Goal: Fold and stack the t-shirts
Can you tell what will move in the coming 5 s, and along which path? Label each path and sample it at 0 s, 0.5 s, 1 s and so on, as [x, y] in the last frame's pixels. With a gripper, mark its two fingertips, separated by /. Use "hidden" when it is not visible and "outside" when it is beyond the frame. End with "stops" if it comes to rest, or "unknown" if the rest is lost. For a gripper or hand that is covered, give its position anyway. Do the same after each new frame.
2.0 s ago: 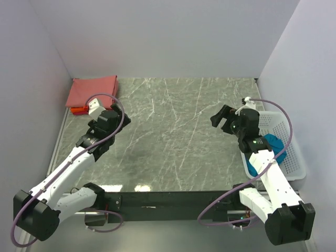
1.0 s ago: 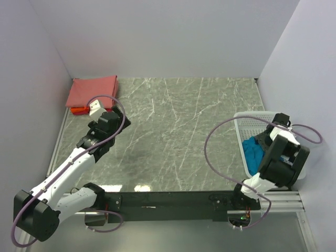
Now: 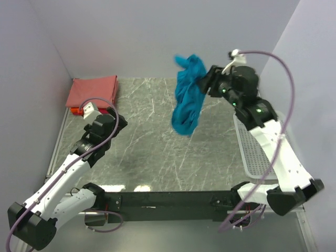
teal t-shirt: [189, 96] [173, 124] [169, 130] [169, 130] [169, 129] [168, 128] [167, 128] [168, 125] [171, 114] [170, 108] [170, 78]
robot's left gripper: [108, 128]/[122, 117] [114, 133]/[129, 122] [128, 155]/[140, 148] [139, 144]/[140, 144] [134, 133]/[134, 133] [131, 129]/[131, 129] [131, 132]/[131, 132] [125, 129]/[125, 129] [97, 93]/[97, 93] [96, 54]/[96, 54] [108, 16]/[108, 16]
robot's right gripper: [198, 81]/[208, 82] [198, 123]/[211, 125] [185, 153]/[194, 154] [182, 151]/[185, 152] [189, 141]/[189, 141] [178, 151]/[181, 152] [174, 151]/[180, 153] [185, 140]/[185, 140] [233, 93]/[233, 93] [250, 71]/[250, 71] [234, 29]/[234, 29]

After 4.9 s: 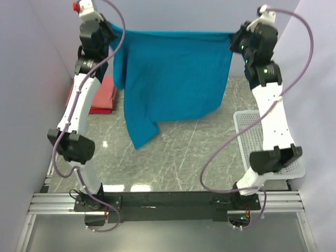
teal t-shirt: [169, 80] [176, 64] [172, 110] [171, 121] [170, 122] [165, 127] [164, 129] stops
robot's left gripper: [109, 21]/[109, 21] [108, 65]/[108, 65] [123, 149]/[138, 140] [121, 126]/[136, 116] [119, 132]/[132, 123] [116, 155]/[129, 143] [109, 158]/[123, 145] [115, 182]/[124, 173] [120, 178]/[120, 178] stops
robot's right gripper: [232, 35]/[232, 35] [233, 70]/[233, 70] [216, 133]/[224, 136] [201, 122]/[213, 125] [199, 132]/[210, 136] [200, 134]/[210, 139] [202, 132]/[213, 137] [203, 134]/[215, 139] [207, 144]/[219, 149] [212, 157]/[223, 165] [211, 160]/[221, 168]

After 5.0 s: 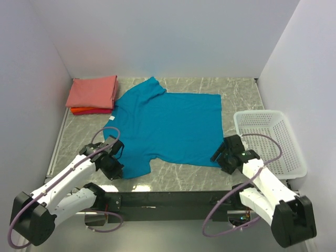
teal t-shirt: [163, 129] [163, 129] [163, 127] [165, 122] [164, 117] [164, 116] [164, 115] [164, 118] [161, 134] [160, 142] [160, 142]
robot's left gripper: [121, 177]/[121, 177] [121, 172]/[121, 172] [121, 164]/[121, 164] [123, 133]/[123, 133] [123, 115]/[123, 115] [119, 111]/[130, 98] [118, 124]/[130, 112] [120, 133]/[131, 121] [114, 163]/[126, 149] [122, 163]/[134, 151] [131, 164]/[138, 158]
robot's right gripper: [211, 160]/[221, 169] [213, 161]/[219, 167] [217, 163]/[217, 163] [214, 144]/[214, 144] [217, 131]/[217, 131] [213, 118]/[223, 123] [199, 122]/[211, 126] [197, 134]/[208, 138] [200, 157]/[212, 161] [197, 147]/[209, 151] [198, 147]/[210, 151]

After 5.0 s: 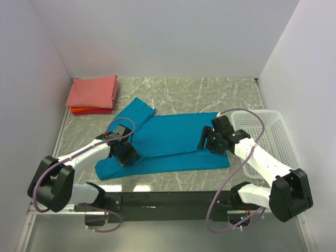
robot's left gripper: [131, 164]/[138, 159] [136, 157]/[136, 157] [141, 147]/[141, 147] [145, 141]/[145, 141] [143, 141]/[157, 137] [137, 99]/[152, 93] [130, 103]/[143, 100] [134, 102]/[136, 102] [133, 103]/[133, 103] [130, 99]/[130, 99] [129, 103]/[129, 103]
robot's right gripper: [198, 147]/[210, 151] [198, 148]/[211, 151] [198, 148]/[211, 152] [198, 149]/[210, 153] [198, 148]/[210, 152] [196, 117]/[208, 122] [202, 116]/[214, 121] [205, 123]/[216, 128] [203, 104]/[214, 109] [206, 109]/[215, 113] [210, 113]/[216, 116]

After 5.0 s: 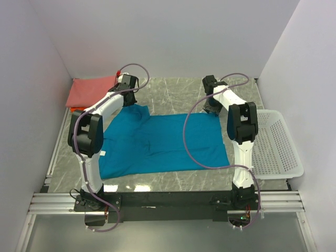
teal t-shirt: [160, 142] [160, 142] [160, 142] [161, 146] [162, 150] stops
robot's left gripper: [129, 103]/[129, 103] [129, 102]/[129, 102] [125, 110]/[125, 110] [121, 122]/[121, 122] [116, 139]/[116, 139] [115, 160]/[124, 153] [121, 146]/[137, 136] [130, 140]/[135, 138] [135, 146]/[135, 146] [143, 159]/[145, 157] [137, 160]/[154, 150]
robot's right gripper: [210, 113]/[216, 116] [214, 115]/[214, 115] [213, 112]/[213, 112] [217, 119]/[217, 119] [219, 127]/[219, 127] [216, 136]/[221, 137] [202, 129]/[214, 132] [203, 134]/[214, 137] [204, 136]/[215, 138] stops

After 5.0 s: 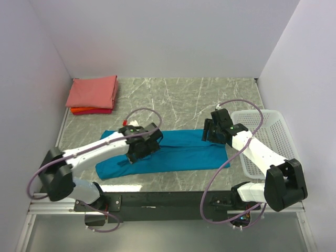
teal t-shirt: [162, 152] [162, 152] [162, 154] [163, 152] [166, 149] [162, 140] [160, 137] [159, 134] stops
robot's left gripper: [137, 160]/[154, 150] [129, 153]/[144, 143] [136, 167]/[153, 159] [122, 150]/[137, 139] [122, 150]/[135, 140] [151, 102]/[164, 96] [167, 96]/[179, 92] [159, 93]/[171, 87] [144, 90]/[159, 83] [129, 165]/[144, 156] [133, 183]/[138, 179]
robot's right gripper: [203, 138]/[214, 140] [203, 138]/[215, 140] [203, 138]/[215, 140] [196, 132]/[207, 135] [201, 131]/[211, 135] [178, 160]/[189, 160] [167, 186]/[177, 182] [166, 176]/[177, 171] [170, 172]/[183, 170] [173, 177]/[185, 177] [174, 177]/[184, 178]

